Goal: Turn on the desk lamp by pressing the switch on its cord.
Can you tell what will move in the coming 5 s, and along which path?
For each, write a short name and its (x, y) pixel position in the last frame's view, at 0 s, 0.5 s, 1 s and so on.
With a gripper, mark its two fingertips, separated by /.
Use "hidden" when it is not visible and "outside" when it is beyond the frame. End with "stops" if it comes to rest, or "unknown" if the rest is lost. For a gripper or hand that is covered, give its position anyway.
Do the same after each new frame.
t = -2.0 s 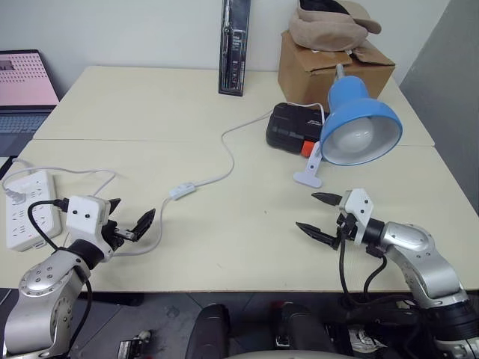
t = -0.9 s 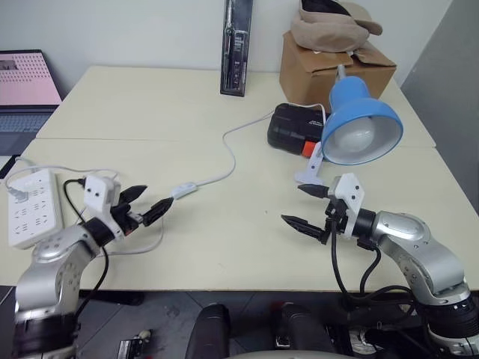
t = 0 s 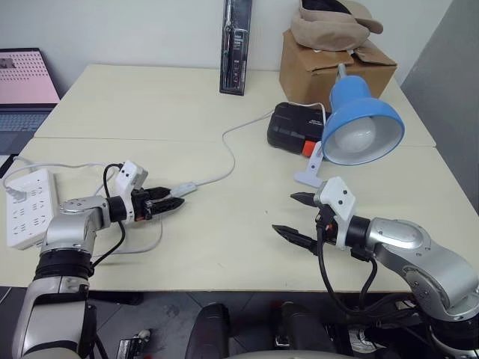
white inline cord switch: (183, 191) (190, 197) (216, 190) (244, 189) (243, 186) (244, 185) (249, 184) (249, 182) (252, 181) (247, 187) (240, 196)
left gripper: (171, 190)/(185, 200) (177, 200)/(186, 207) (202, 188)/(208, 200) (230, 185)/(236, 198) (230, 184)/(237, 195) (231, 182)/(238, 194) (235, 182)/(242, 193) (236, 182)/(242, 194) (236, 184)/(241, 190) (232, 188)/(236, 191) (223, 197)/(227, 202)
right gripper: (290, 196)/(272, 225) (290, 195)/(270, 224) (275, 197)/(262, 215) (239, 193)/(242, 197) (240, 174)/(245, 185) (237, 174)/(243, 184) (238, 182)/(242, 187) (236, 178)/(241, 184) (238, 172)/(243, 181) (242, 189)/(246, 193) (265, 217)/(258, 222)

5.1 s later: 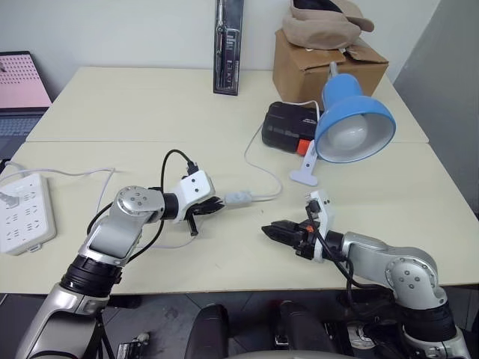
white inline cord switch: (238, 198) (239, 198) (239, 198) (241, 195) (247, 187) (251, 181) stops
left gripper: (222, 199)/(225, 205) (225, 196)/(229, 216) (229, 191)/(234, 212) (237, 187)/(243, 205) (243, 181)/(249, 196) (245, 177)/(251, 190) (243, 176)/(251, 190) stops
right gripper: (271, 224)/(261, 228) (280, 217)/(270, 226) (280, 219)/(271, 231) (277, 218)/(268, 229) (269, 216)/(259, 221) (242, 190)/(245, 195) (246, 180)/(250, 186) (245, 177)/(249, 184) (241, 176)/(246, 184) stops

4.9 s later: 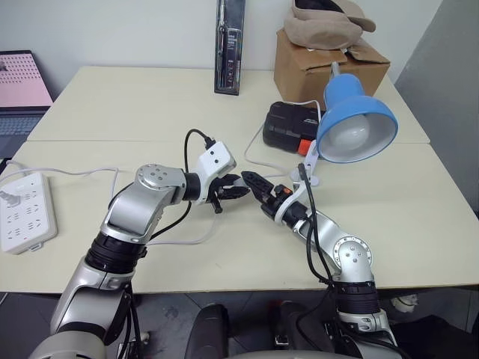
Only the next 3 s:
white inline cord switch: (248, 181) (247, 183) (247, 183) (247, 182) (242, 184) (240, 189) (239, 190)
left gripper: (241, 177)/(251, 190) (240, 179)/(249, 192) (240, 179)/(249, 192) (240, 178)/(249, 191) (236, 179)/(243, 191) (234, 185)/(242, 197) (205, 170)/(219, 195)
right gripper: (241, 172)/(247, 182) (242, 179)/(246, 185) (242, 180)/(246, 185) (244, 176)/(248, 183) (268, 194)/(253, 205) (287, 198)/(266, 223) (295, 191)/(277, 219)

